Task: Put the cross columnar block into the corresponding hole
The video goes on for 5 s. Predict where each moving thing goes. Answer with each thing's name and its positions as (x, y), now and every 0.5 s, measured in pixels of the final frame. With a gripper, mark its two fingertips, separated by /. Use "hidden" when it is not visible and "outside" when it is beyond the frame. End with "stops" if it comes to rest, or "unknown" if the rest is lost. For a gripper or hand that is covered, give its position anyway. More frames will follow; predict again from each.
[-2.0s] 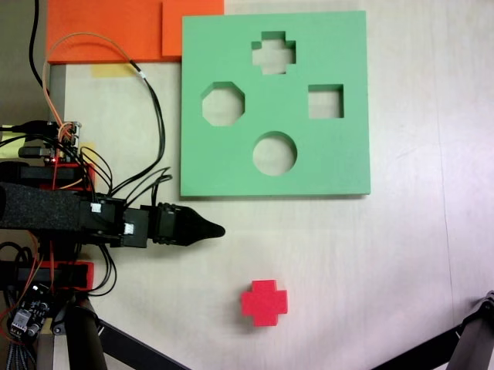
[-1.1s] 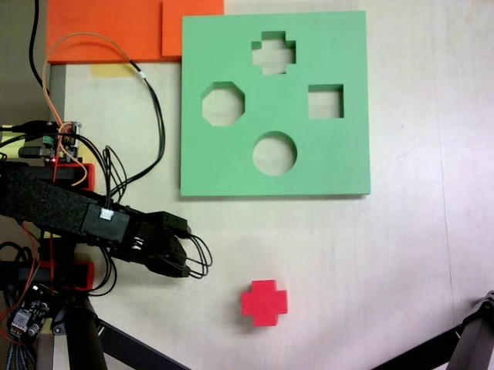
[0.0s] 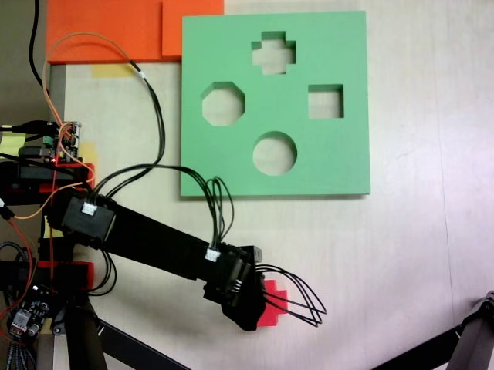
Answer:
red cross-shaped block: (265, 303) (265, 303) (259, 283) (250, 251) (245, 207) (255, 118) (264, 47) (266, 47) (269, 47) stops
black robot gripper: (257, 272)/(252, 325) (265, 278)/(261, 326) (262, 262)/(257, 306) (251, 232)/(245, 273) (244, 191)/(236, 228) (251, 103)/(245, 141) (257, 32)/(252, 72) (259, 32)/(256, 71) (262, 32)/(259, 71) stops

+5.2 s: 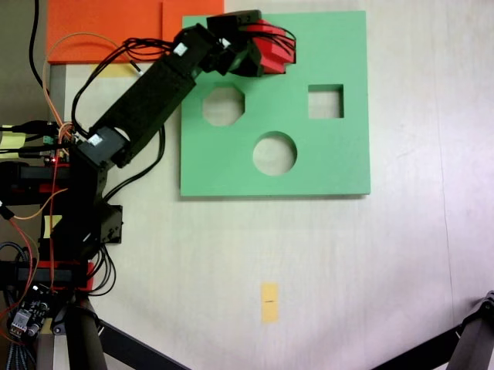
red cross-shaped block: (270, 47) (269, 47) (271, 47) (271, 47) (271, 47) (272, 47) (275, 47) (284, 48) (292, 48) (291, 47) (282, 46)
black robot gripper: (264, 32)/(261, 72) (260, 32)/(256, 72) (263, 32)/(259, 71) (263, 31)/(257, 71) (263, 31)/(255, 70) (264, 31)/(255, 70) (268, 32)/(260, 71) (278, 32)/(270, 72) (289, 32)/(281, 73) (292, 31)/(284, 72) (282, 29)/(274, 69)

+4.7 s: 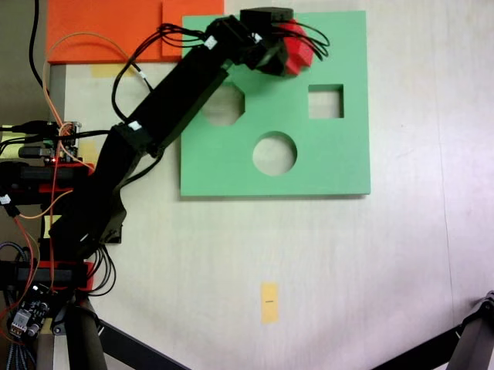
red cross-shaped block: (289, 47) (277, 46) (270, 45) stops
black robot gripper: (291, 31)/(283, 71) (276, 28)/(268, 69) (267, 27)/(259, 67) (273, 28)/(264, 68) (281, 29)/(275, 70) (281, 29)/(277, 72) (278, 29)/(276, 75) (288, 84)/(288, 122) (300, 152)/(303, 179) (312, 221)/(318, 237) (270, 235)/(271, 241)

